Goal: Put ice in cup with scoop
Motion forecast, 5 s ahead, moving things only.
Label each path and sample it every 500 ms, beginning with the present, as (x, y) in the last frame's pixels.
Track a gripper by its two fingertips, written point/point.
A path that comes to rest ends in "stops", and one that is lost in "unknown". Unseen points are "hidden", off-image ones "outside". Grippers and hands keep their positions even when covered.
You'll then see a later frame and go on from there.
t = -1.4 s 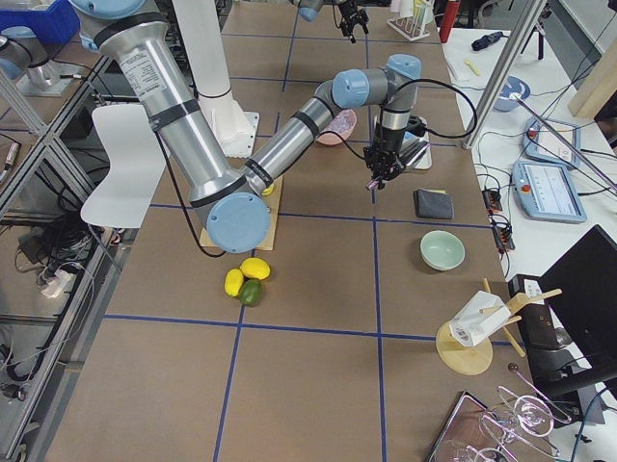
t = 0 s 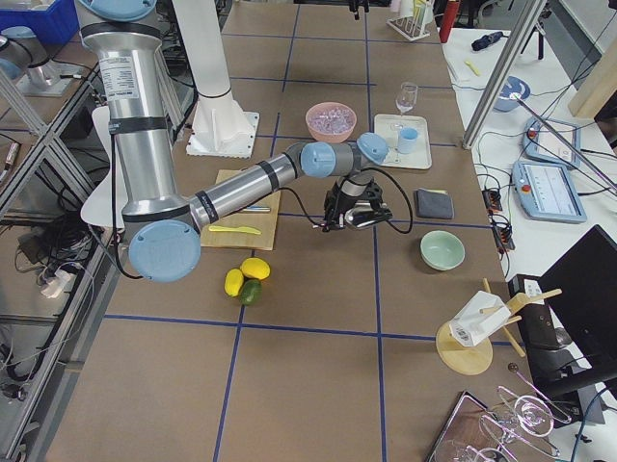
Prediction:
metal scoop: (355, 219) (348, 231) (341, 243) (340, 247) stops
robot's left gripper: (367, 12)/(358, 19) (367, 12)/(358, 19) (368, 11)/(358, 19) (368, 11)/(358, 19) (368, 11)/(359, 18) (369, 10)/(359, 17) (367, 10)/(359, 18) (364, 7)/(357, 15) outside/(355, 2) outside outside
robot's right gripper: (324, 226)/(325, 231) (313, 237)/(313, 242) (306, 251)/(306, 256) (307, 248)/(307, 253) (308, 243)/(307, 256) (313, 226)/(311, 249) (333, 229)/(333, 255) (333, 269)/(337, 299) (326, 296)/(329, 330) (335, 294)/(338, 328) (337, 297)/(340, 331)

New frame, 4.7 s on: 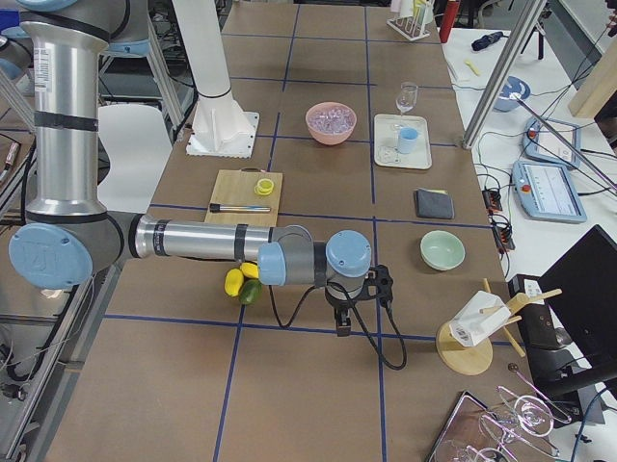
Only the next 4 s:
robot's right gripper: (337, 294)/(340, 327) (337, 299)/(340, 333) (338, 308)/(341, 343) (345, 297)/(344, 332) (339, 281)/(336, 316) stops

